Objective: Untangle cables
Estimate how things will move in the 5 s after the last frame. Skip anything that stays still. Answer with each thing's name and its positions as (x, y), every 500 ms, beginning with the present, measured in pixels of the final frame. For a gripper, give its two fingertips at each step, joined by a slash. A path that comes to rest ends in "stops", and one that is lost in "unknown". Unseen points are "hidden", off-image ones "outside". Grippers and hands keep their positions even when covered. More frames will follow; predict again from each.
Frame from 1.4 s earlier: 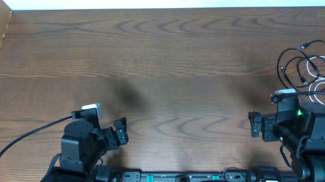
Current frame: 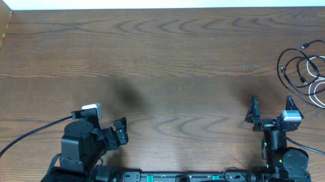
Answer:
robot's left gripper: (98, 122)/(125, 119) (98, 122)/(125, 119) (98, 122)/(125, 119) (98, 122)/(125, 119) (98, 122)/(125, 119) (98, 122)/(125, 119) (98, 123)/(125, 119) (92, 119)/(117, 113) (93, 104)/(118, 102) (94, 97)/(122, 99) (104, 100)/(131, 106)
robot's right gripper: (254, 96)/(285, 97) (249, 99)/(276, 102) (246, 101)/(273, 102) stops

